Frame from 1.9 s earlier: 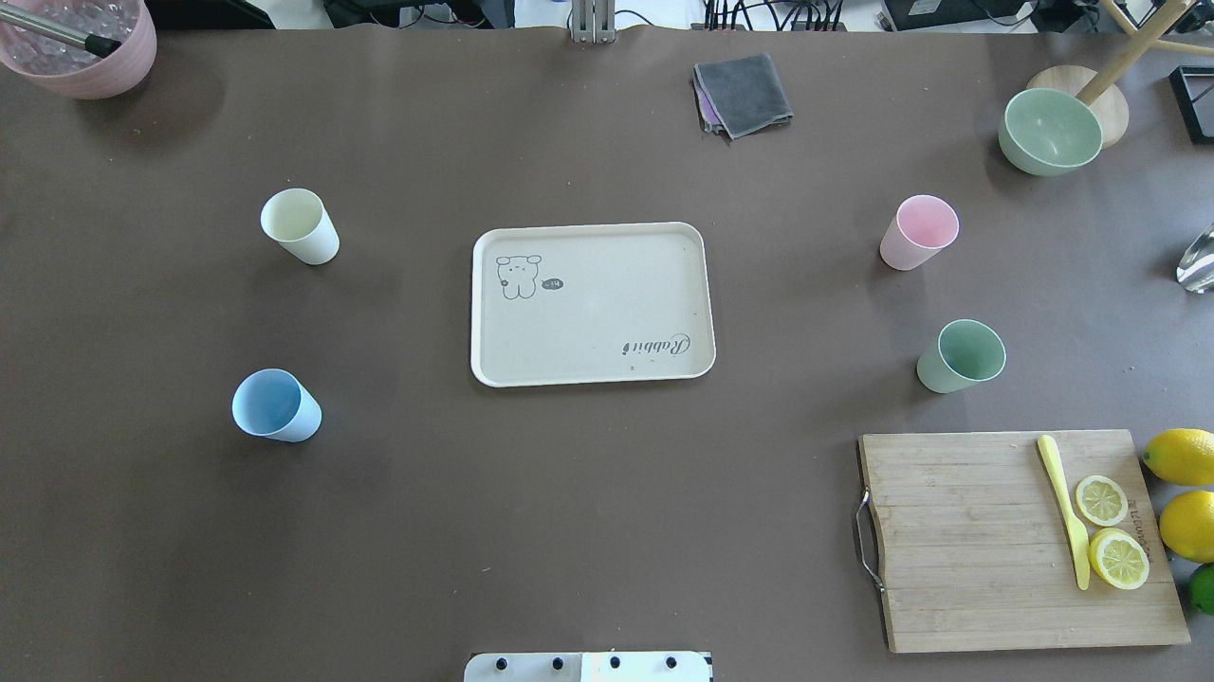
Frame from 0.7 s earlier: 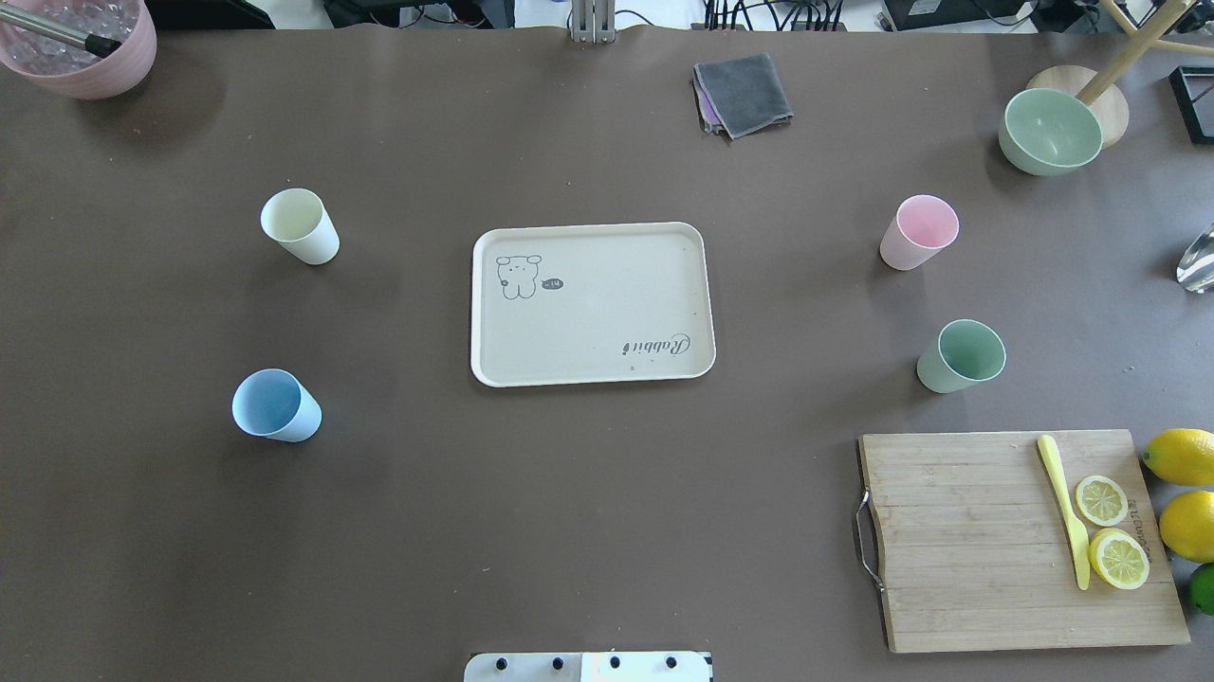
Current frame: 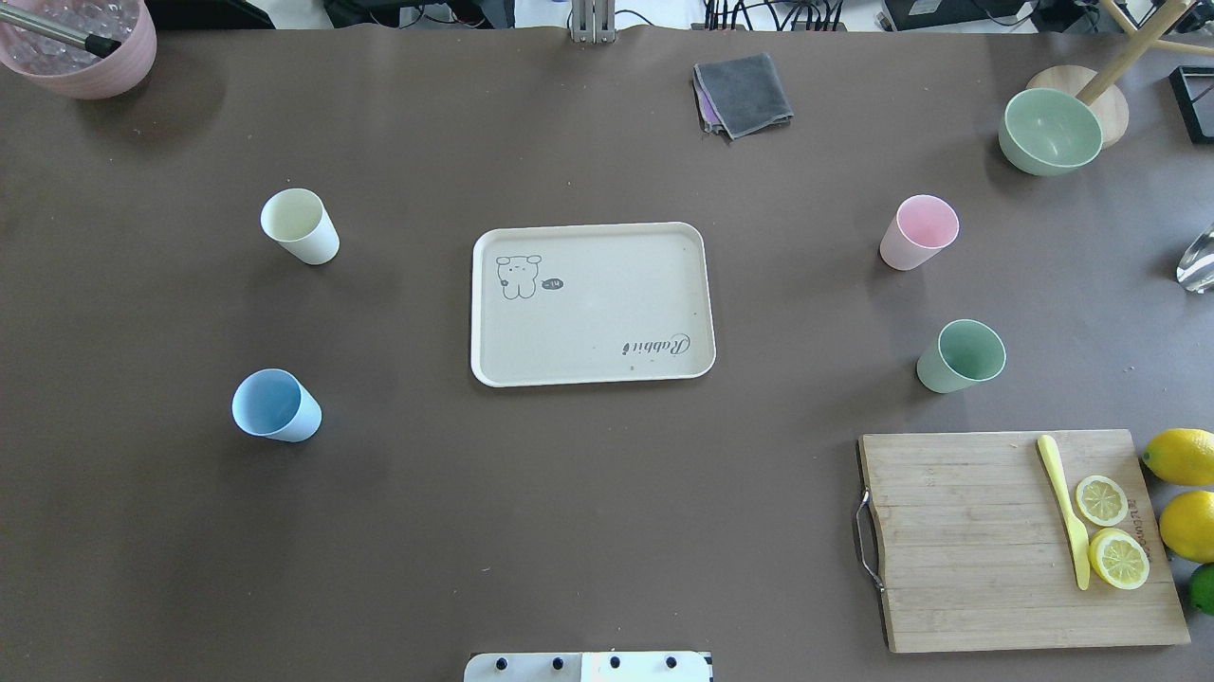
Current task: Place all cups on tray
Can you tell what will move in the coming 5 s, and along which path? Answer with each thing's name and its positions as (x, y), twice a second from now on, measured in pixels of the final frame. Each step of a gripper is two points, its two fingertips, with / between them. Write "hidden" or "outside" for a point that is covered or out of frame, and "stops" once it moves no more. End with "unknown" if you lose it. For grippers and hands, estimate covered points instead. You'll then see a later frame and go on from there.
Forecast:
robot's left gripper: outside outside outside outside outside outside outside outside outside/(1, 209) (71, 287)/(146, 278) (178, 364)/(250, 354)
robot's right gripper: outside outside outside outside outside outside outside outside (1198, 260)/outside (1089, 250)/(1163, 269) (1019, 277)/(1091, 295)

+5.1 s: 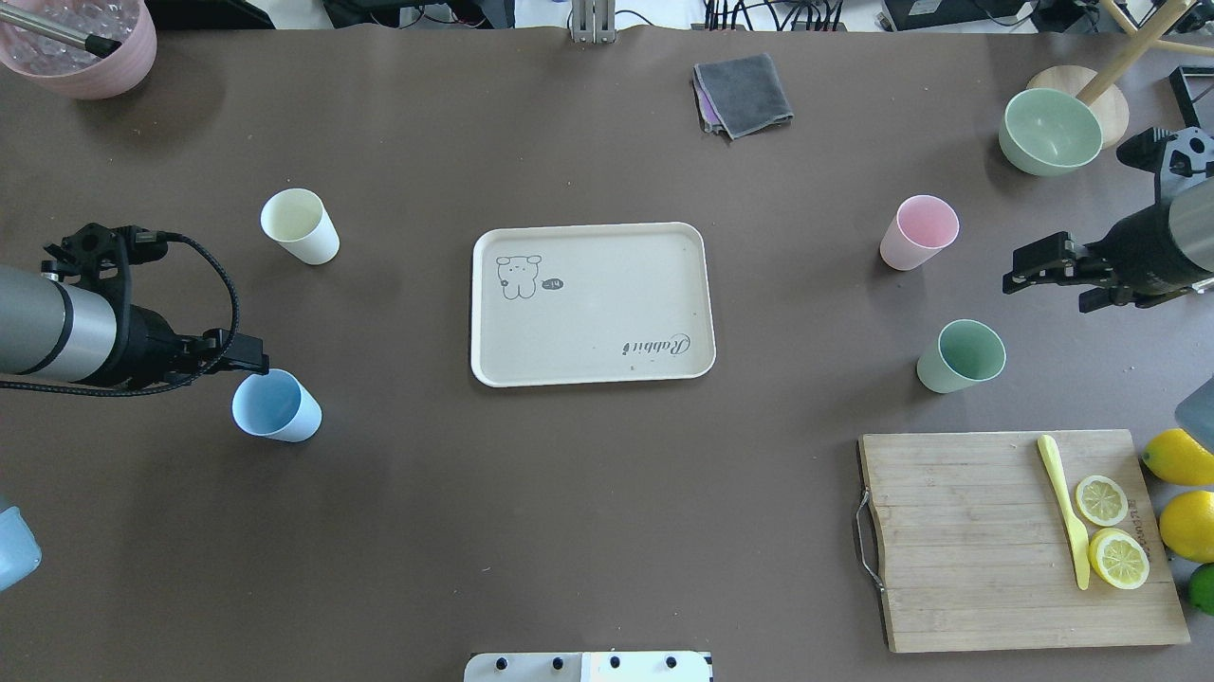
blue cup: (277, 405) (277, 405) (277, 405) (277, 405) (302, 372) (378, 320) (438, 306) (487, 308) (520, 341) (533, 348) (535, 343)
robot's left gripper: (191, 373)/(262, 363) (197, 388)/(268, 380) (218, 411)/(280, 406) (237, 407)/(271, 404) (256, 378)/(258, 378) (346, 321)/(347, 321) (418, 302)/(420, 301) (453, 316)/(454, 315) (487, 346)/(489, 345) (502, 352)/(504, 351) (506, 349)/(508, 348)
robot's right gripper: (1009, 284)/(1081, 302) (1000, 297)/(1071, 313) (1001, 298)/(1072, 314) (1002, 297)/(1073, 313) (1000, 296)/(1072, 312) (979, 309)/(1051, 320) (978, 335)/(1049, 345) (966, 362)/(1037, 370) (959, 366)/(1026, 373) (964, 373)/(996, 377) (969, 370)/(972, 370)

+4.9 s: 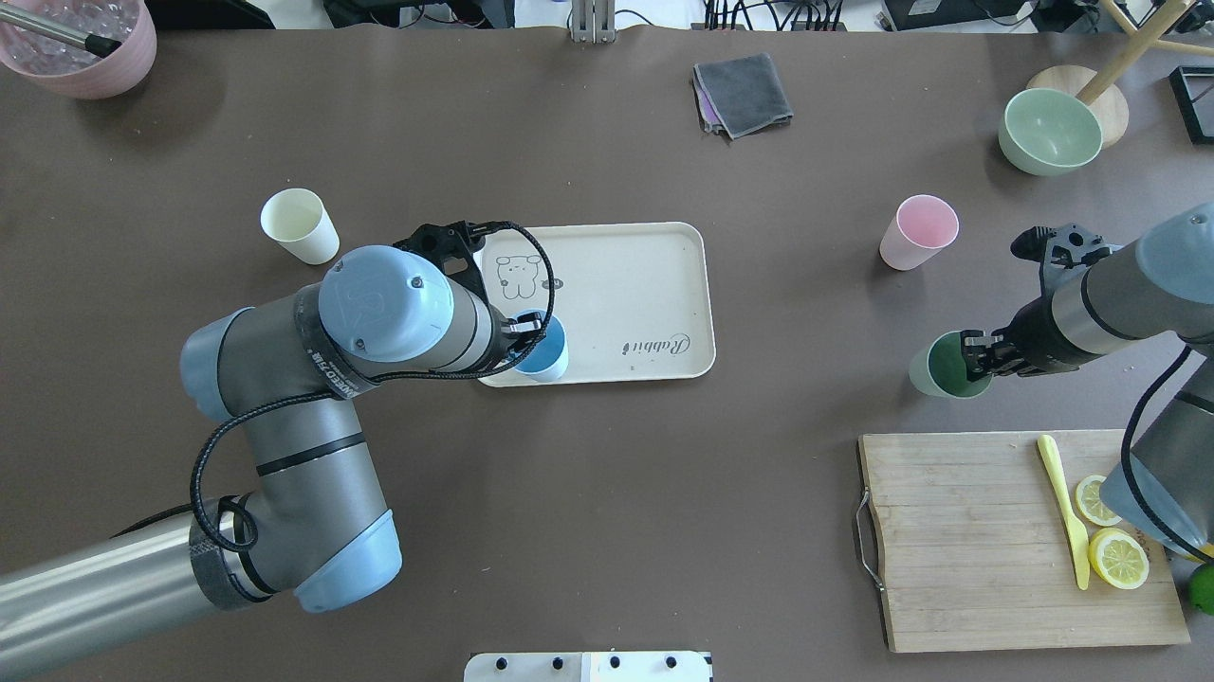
blue cup: (537, 347) (530, 334) (521, 311) (529, 303) stops
green cup: (950, 364) (943, 336) (931, 316) (891, 289) (797, 274) (694, 280) (659, 308) (653, 324) (656, 328) (664, 315) (661, 313)
robot's left gripper: (506, 351)/(507, 350) (502, 340)/(503, 339) (489, 313)/(491, 313) (498, 306)/(501, 306) (452, 272)/(507, 259) (350, 226)/(423, 218) (222, 197)/(297, 199) (197, 196)/(270, 199) (201, 195)/(271, 198) (210, 196)/(279, 196) (214, 203)/(280, 203)
robot's right gripper: (972, 373)/(974, 373) (963, 347)/(966, 348) (953, 327)/(955, 327) (912, 300)/(915, 301) (840, 283)/(843, 283) (712, 293)/(714, 294) (677, 319)/(680, 319) (673, 338)/(676, 339) (679, 337)/(682, 338) (679, 324)/(693, 327) (659, 288)/(718, 302)

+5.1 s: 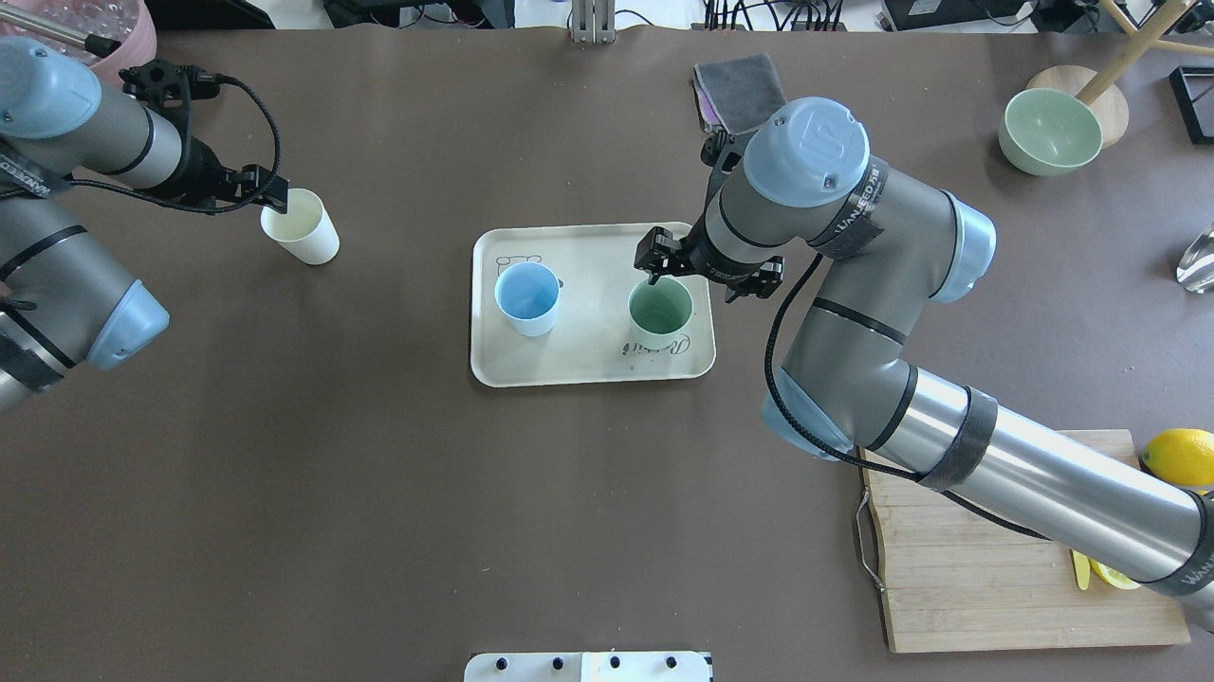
cream cup: (300, 225) (300, 225) (293, 201) (349, 162) (420, 186) (492, 232) (536, 259) (527, 234) stops
robot's left gripper: (217, 208)/(283, 207) (245, 234)/(296, 233) (273, 216)/(275, 215) (308, 157)/(310, 157) (425, 192)/(426, 191) (492, 252)/(494, 251) (514, 263)/(516, 262) (497, 236)/(498, 236) (497, 233)/(501, 232) (462, 218)/(525, 204) (433, 174)/(503, 162)
robot's right gripper: (655, 278)/(725, 294) (662, 248)/(733, 267) (693, 225)/(764, 245) (783, 206)/(854, 218) (874, 183)/(944, 185) (939, 180)/(1009, 179) (961, 189)/(1031, 187) (963, 192)/(1033, 190) (962, 193)/(1032, 191) (963, 199)/(1033, 198) (950, 212)/(1018, 210)

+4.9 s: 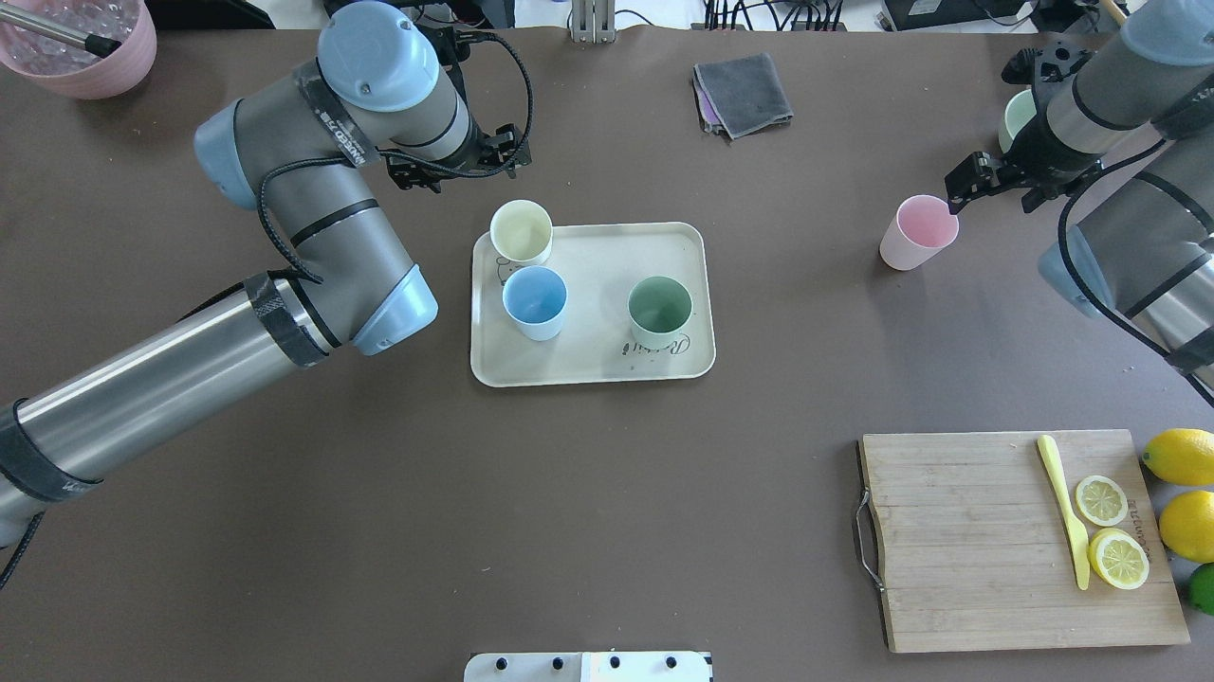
pink cup: (920, 231) (920, 231) (918, 228) (903, 202) (874, 185) (794, 201) (713, 217) (653, 230) stops
robot's left gripper: (441, 185)/(510, 172) (419, 155)/(490, 143) (399, 140)/(471, 129) (396, 138)/(468, 128) (370, 142)/(443, 135) (279, 123)/(353, 124) (203, 105)/(278, 108) (183, 99)/(259, 103) (171, 92)/(247, 95) (63, 70)/(141, 76) outside/(38, 72)
robot's right gripper: (954, 208)/(1023, 206) (938, 224)/(1005, 222) (918, 241)/(968, 240) (933, 216)/(939, 216) (894, 180)/(896, 180) (770, 191)/(773, 191) (693, 212)/(695, 212) (675, 232)/(680, 233) (659, 194)/(707, 201) (803, 123)/(872, 132) (1037, 169)/(1106, 169)

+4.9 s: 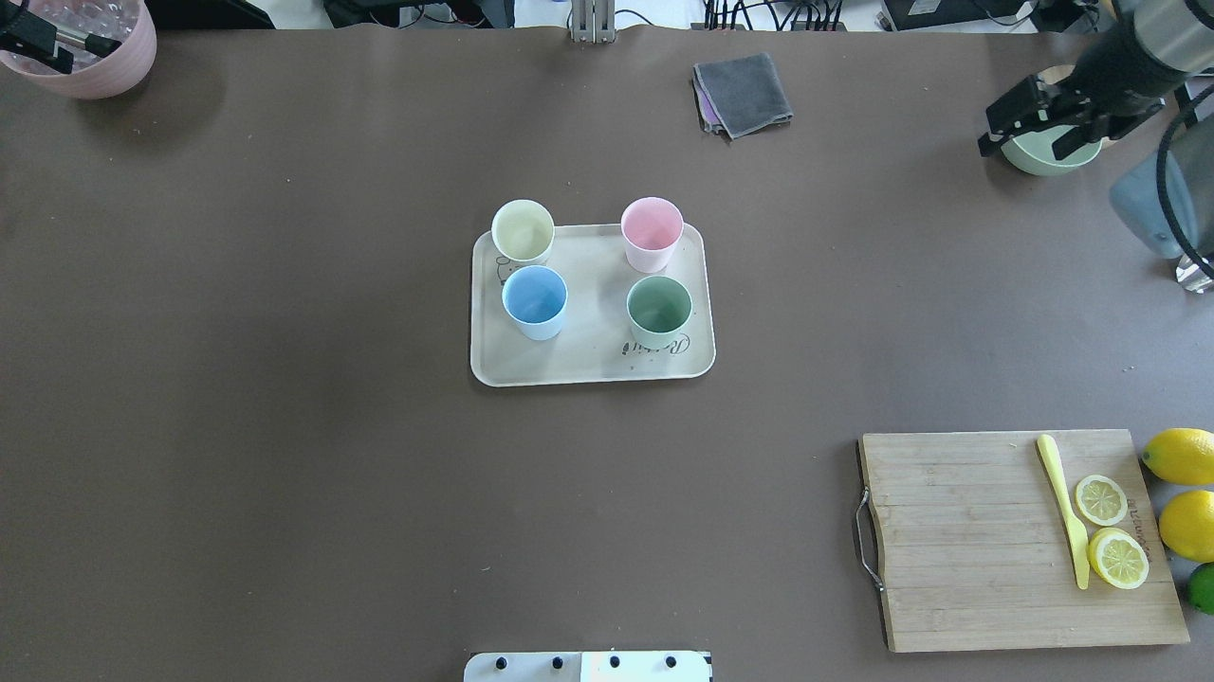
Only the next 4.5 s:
robot's left gripper: outside/(66, 67) outside outside outside outside outside outside outside stops
robot's right gripper: (982, 150)/(1051, 152) (1157, 213)/outside outside outside outside outside outside outside stops

